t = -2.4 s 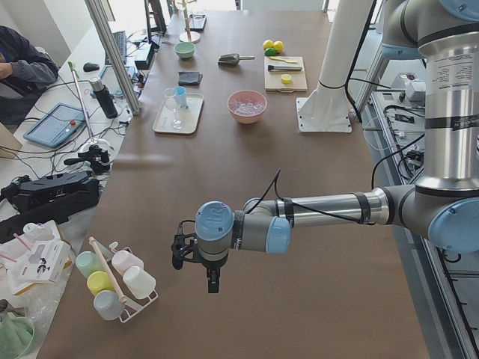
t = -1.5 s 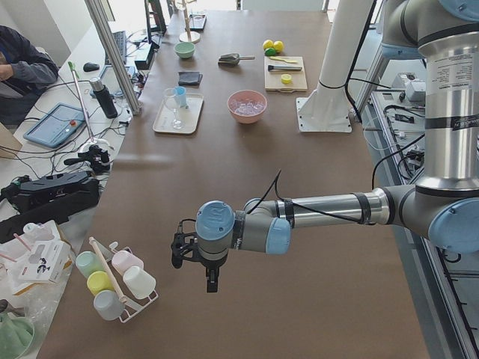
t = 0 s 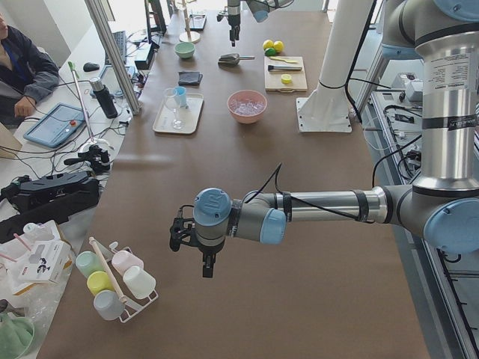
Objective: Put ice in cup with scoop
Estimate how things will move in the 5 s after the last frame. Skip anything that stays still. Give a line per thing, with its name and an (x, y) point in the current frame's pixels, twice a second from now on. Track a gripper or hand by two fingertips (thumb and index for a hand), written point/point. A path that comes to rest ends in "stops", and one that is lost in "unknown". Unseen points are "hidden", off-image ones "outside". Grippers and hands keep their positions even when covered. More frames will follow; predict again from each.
metal scoop: (233, 59) (233, 59) (233, 59) (232, 59) (230, 53) (227, 48) (229, 47) (238, 51) (243, 56) (241, 61) (238, 66)
human hand: (18, 107)/(16, 115) (18, 107)/(16, 115) (18, 107)/(16, 115) (17, 106)/(15, 114) (12, 92)/(9, 99) (7, 78)/(4, 85) (5, 71)/(1, 77) outside outside outside outside
robot's left gripper: (209, 271)/(212, 243) (202, 244)/(209, 219) (205, 208)/(212, 187) (207, 188)/(216, 169) (219, 165)/(231, 150) (228, 144)/(243, 133) (228, 137)/(244, 128) (231, 130)/(249, 126) (233, 127)/(251, 127) stops
robot's right gripper: (234, 45)/(238, 40) (241, 57)/(245, 51) (246, 62)/(250, 56) (248, 63)/(250, 60) (247, 58)/(248, 56) (245, 48)/(245, 47) (245, 47)/(244, 46) (249, 45)/(246, 44) (251, 38)/(247, 38) (243, 35)/(240, 36) (236, 43)/(232, 44)

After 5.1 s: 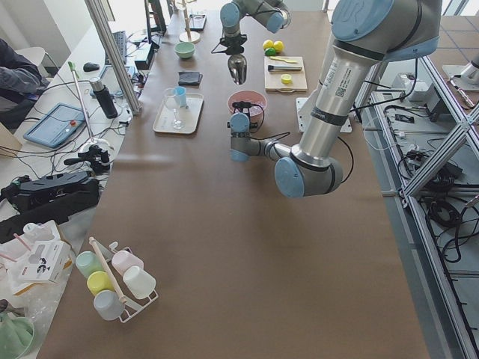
metal scoop: (237, 67) (241, 70) (244, 74) (245, 78) (246, 83) (247, 89) (248, 95) (248, 94) (249, 94) stops
robot's right gripper: (237, 45)/(233, 46) (245, 48)/(241, 49) (246, 50)/(242, 50) (247, 53)/(243, 53) (248, 56)/(244, 56) (249, 61)/(246, 61) (250, 66)/(246, 66) (250, 72)/(247, 72) (251, 75)/(247, 75) (253, 73)/(249, 73) (255, 73)/(252, 72)

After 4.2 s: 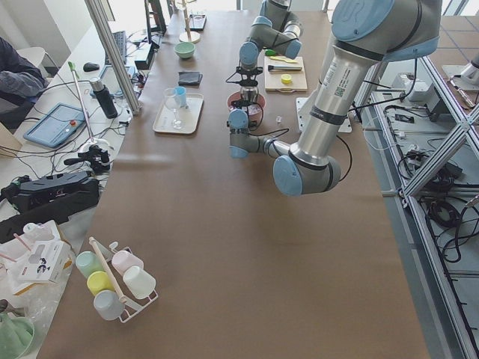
metal scoop: (249, 93) (250, 91) (250, 89) (250, 87) (250, 85) (244, 86) (237, 83) (228, 75) (217, 63) (206, 61) (195, 67)
robot's left gripper: (234, 124)/(251, 125) (234, 124)/(250, 124) (234, 124)/(250, 124) (234, 124)/(250, 124) (234, 124)/(250, 124) (234, 124)/(250, 125) (234, 125)/(250, 126) (232, 127)/(249, 127) (224, 133)/(242, 131) (205, 152)/(223, 147) (193, 179)/(211, 170)
robot's right gripper: (252, 73)/(248, 73) (254, 73)/(250, 73) (256, 72)/(253, 71) (258, 70)/(255, 69) (258, 72)/(254, 71) (255, 78)/(251, 77) (252, 84)/(249, 82) (240, 76)/(238, 74) (234, 64)/(232, 63) (226, 59)/(224, 57) (215, 63)/(214, 61)

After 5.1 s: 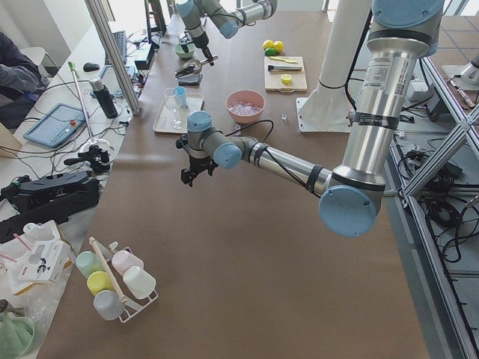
metal scoop: (192, 68) (193, 68) (195, 68) (197, 67) (196, 67) (200, 61) (204, 53) (208, 45) (217, 46) (224, 51) (226, 58)
robot's left gripper: (191, 186)/(209, 176) (194, 219)/(210, 204) (206, 246)/(217, 223) (213, 259)/(219, 233) (216, 263)/(220, 236) stops
robot's right gripper: (213, 63)/(212, 61) (218, 61)/(217, 59) (220, 58)/(219, 56) (219, 56)/(217, 54) (218, 55)/(216, 53) (216, 54)/(215, 52) (216, 50)/(215, 48) (227, 44)/(227, 41) (237, 44)/(237, 42) (242, 54)/(242, 51) (243, 61)/(243, 59)

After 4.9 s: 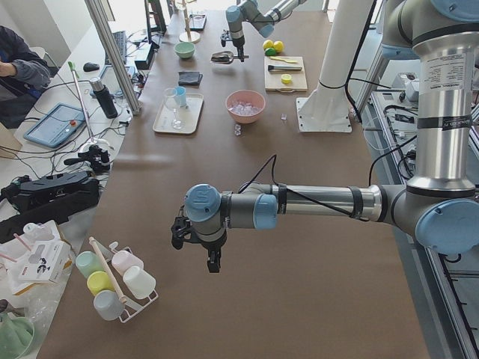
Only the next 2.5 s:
robot's right gripper: (243, 61)/(243, 58) (243, 63)/(243, 59) (240, 60)/(241, 51) (233, 35)/(233, 26) (236, 3)/outside (240, 1)/outside

